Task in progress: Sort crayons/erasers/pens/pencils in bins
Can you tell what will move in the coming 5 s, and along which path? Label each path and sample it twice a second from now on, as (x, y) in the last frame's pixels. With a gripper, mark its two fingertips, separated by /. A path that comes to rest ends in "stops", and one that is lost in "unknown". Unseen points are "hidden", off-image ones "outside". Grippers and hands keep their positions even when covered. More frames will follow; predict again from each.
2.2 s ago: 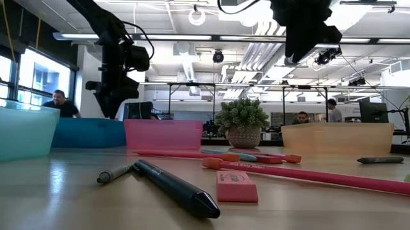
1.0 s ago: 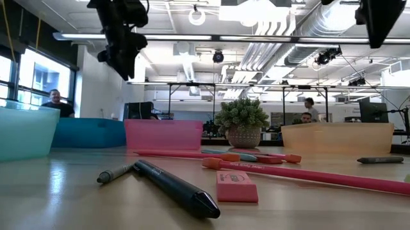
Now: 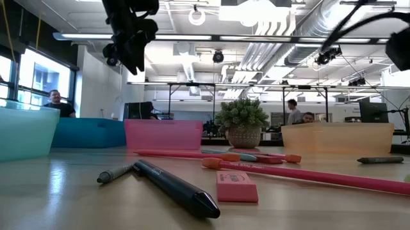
green eraser: hidden hidden hidden hidden hidden hidden (264, 43) (223, 48) (201, 42) (191, 33) (187, 30)
robot's left gripper: (136, 74)/(142, 71) (138, 72)/(143, 69) (138, 72)/(144, 68) (121, 74)/(127, 71) (122, 69)/(127, 63) (123, 65)/(126, 59) (146, 54)/(149, 45) (169, 40)/(175, 28) (182, 31)/(188, 18) (182, 35)/(189, 22) (184, 38)/(190, 28)
robot's right gripper: outside outside outside outside outside outside (260, 46)/(264, 51) (223, 54)/(227, 57) (200, 45)/(203, 47) (188, 36)/(191, 38) (187, 35)/(190, 37)

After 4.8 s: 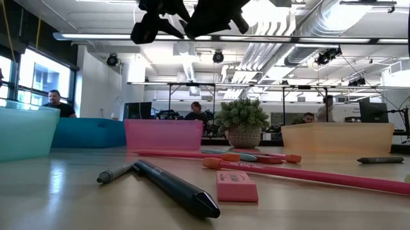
green eraser: (187, 29) (188, 31) (189, 33) (180, 40) (137, 39) (89, 31) hidden hidden hidden hidden hidden
robot's left gripper: (184, 38)/(191, 26) (187, 34)/(189, 31) (189, 32)/(189, 32) (182, 41)/(183, 40) (150, 41)/(150, 41) (73, 30)/(73, 29) outside outside outside outside outside
robot's right gripper: (187, 35)/(190, 37) (187, 36)/(190, 38) (188, 39)/(191, 41) (186, 37)/(193, 41) (197, 30)/(203, 36) (199, 32)/(205, 37) (198, 31)/(205, 38) (225, 55)/(233, 62) (265, 68)/(276, 74) (286, 110)/(298, 113) (294, 141)/(306, 140)

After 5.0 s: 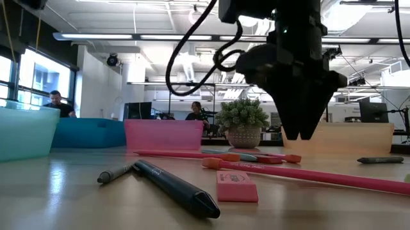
pink pencil with orange eraser cap: (268, 155) (268, 155) (268, 155) (270, 146) (273, 109) (283, 60) (305, 42) (319, 74) (333, 105) (337, 121) hidden
robot's left gripper: outside (10, 17)/outside (15, 18)/outside (16, 18)/outside (39, 25)/(37, 9) (60, 34)/(62, 21) (71, 41)/(74, 30) (85, 46)/(89, 35) (106, 35)/(111, 21) (123, 10)/outside outside
robot's right gripper: (294, 141)/(306, 140) (286, 161)/(298, 158) (289, 162)/(293, 161) (304, 158)/(305, 158) (298, 112)/(298, 112) (306, 59)/(307, 59) (322, 43)/(322, 43) (349, 73)/(349, 73) (356, 111)/(357, 111) (359, 122)/(359, 122) (365, 133)/(366, 133)

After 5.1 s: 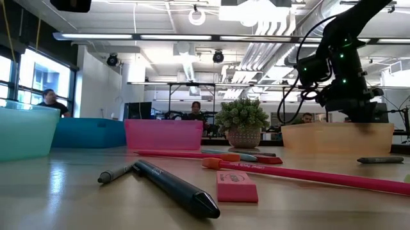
black crayon with gray wrapper: (116, 172) (116, 172) (116, 172) (116, 172) (116, 172) (116, 172) (116, 172) (116, 172) (116, 172) (105, 171) (88, 169)
robot's left gripper: outside (103, 8)/outside (98, 2)/outside (97, 4)/outside (82, 61)/(100, 56) (91, 94)/(110, 89) (95, 114)/(117, 109) (98, 149)/(122, 144) (100, 160)/(125, 156) (90, 183)/(112, 182) (80, 184)/(81, 184)
robot's right gripper: (366, 134)/(367, 134) (358, 133)/(363, 130) (335, 109)/(340, 107) (318, 89)/(323, 88) (318, 88)/(322, 86) (318, 88)/(322, 86) (318, 88)/(322, 86) (317, 88)/(321, 86) (317, 88)/(321, 86) (317, 88)/(321, 86) (321, 88)/(325, 87)

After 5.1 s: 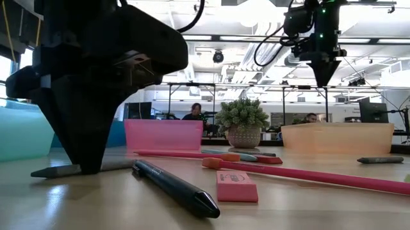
black crayon with gray wrapper: (85, 169) (128, 82) (149, 26) hidden (135, 21) (138, 42) (148, 49) (148, 52) (129, 66) (111, 80) (108, 93)
robot's left gripper: (80, 182)/(81, 182) (128, 91)/(129, 91) (150, 18)/(150, 17) outside (129, 33)/(129, 33) (140, 47)/(140, 47) (148, 48)/(149, 48) (149, 52)/(149, 52) (132, 67)/(132, 67) (108, 80)/(109, 79) (106, 96)/(106, 96)
robot's right gripper: (322, 88)/(326, 87) (324, 80)/(328, 79) (325, 75)/(329, 74) (324, 75)/(328, 74) (322, 74)/(328, 74) (305, 71)/(312, 72) (271, 51)/(277, 55) (238, 26)/(241, 32) (218, 30)/(221, 34) (194, 60)/(197, 62) (178, 88)/(179, 90)

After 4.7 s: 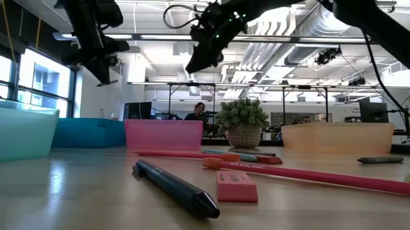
black crayon with gray wrapper: (107, 83) (111, 96) (114, 100) (127, 98) (147, 95) (158, 105) (157, 108) (140, 104) (115, 105) (113, 113) hidden
robot's left gripper: (106, 84)/(107, 84) (108, 100)/(108, 100) (114, 100)/(114, 100) (114, 100)/(114, 100) (144, 91)/(144, 90) (158, 107)/(158, 107) (159, 117)/(159, 117) (138, 99)/(138, 99) (115, 104)/(115, 104) (110, 116)/(110, 116) (106, 117)/(108, 118)
robot's right gripper: (186, 71)/(188, 73) (172, 96)/(173, 97) (167, 110)/(167, 110) (172, 107)/(173, 106) (195, 91)/(196, 91) (197, 88)/(199, 88) stops

